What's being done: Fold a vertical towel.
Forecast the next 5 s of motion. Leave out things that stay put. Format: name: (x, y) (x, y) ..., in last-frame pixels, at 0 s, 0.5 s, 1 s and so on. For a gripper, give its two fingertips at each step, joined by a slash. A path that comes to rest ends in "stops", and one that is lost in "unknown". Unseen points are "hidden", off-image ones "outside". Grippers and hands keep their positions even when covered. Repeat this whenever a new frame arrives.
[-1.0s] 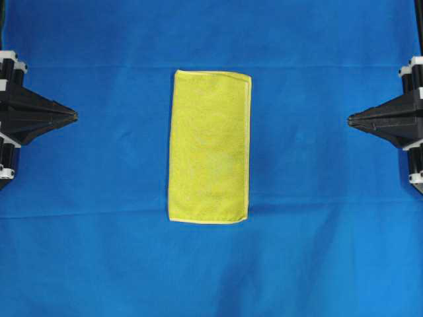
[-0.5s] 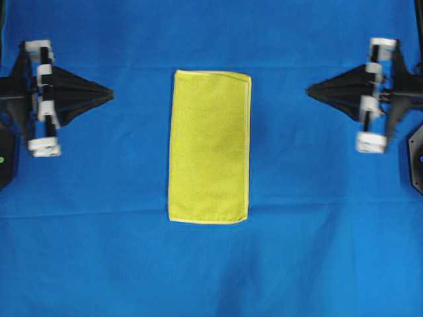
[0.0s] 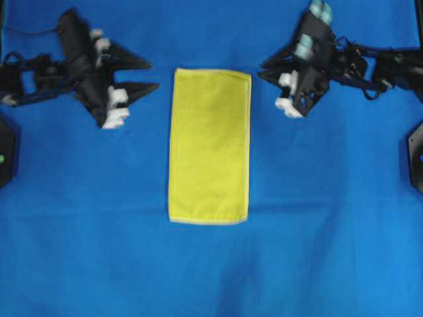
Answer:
yellow towel: (210, 146) (210, 146) (210, 145) (210, 139) (212, 126) (212, 102) (215, 91) (214, 106) (213, 120) (212, 132) (213, 132)
robot's left gripper: (150, 63)/(158, 88) (173, 58)/(186, 86) (178, 72)/(183, 82) (181, 77)/(183, 82) (188, 52)/(190, 58) (186, 29)/(189, 34) (183, 25)/(186, 31) (177, 86)/(178, 93) (179, 137)/(180, 143) (180, 147)/(180, 153) (181, 149)/(180, 179)
robot's right gripper: (255, 82)/(265, 58) (239, 92)/(251, 62) (238, 88)/(245, 70) (242, 87)/(247, 75) (246, 70)/(252, 58) (245, 46)/(251, 33) (249, 33)/(255, 18) (246, 90)/(250, 75) (248, 136)/(250, 121) (245, 147)/(247, 132) (245, 181)/(246, 142)

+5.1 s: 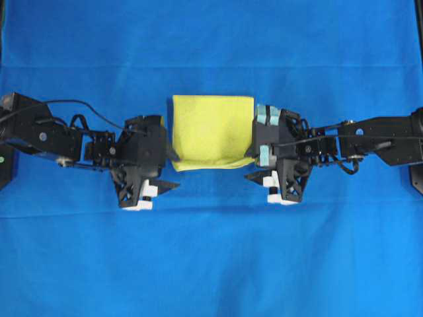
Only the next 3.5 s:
robot's left gripper: (180, 156)/(179, 186) (170, 150)/(166, 184) (112, 124)/(105, 165) (52, 118)/(45, 159) (48, 123)/(40, 161) stops
robot's right gripper: (245, 184)/(246, 147) (251, 180)/(251, 138) (300, 161)/(298, 113) (361, 154)/(358, 106) (368, 156)/(365, 111) stops

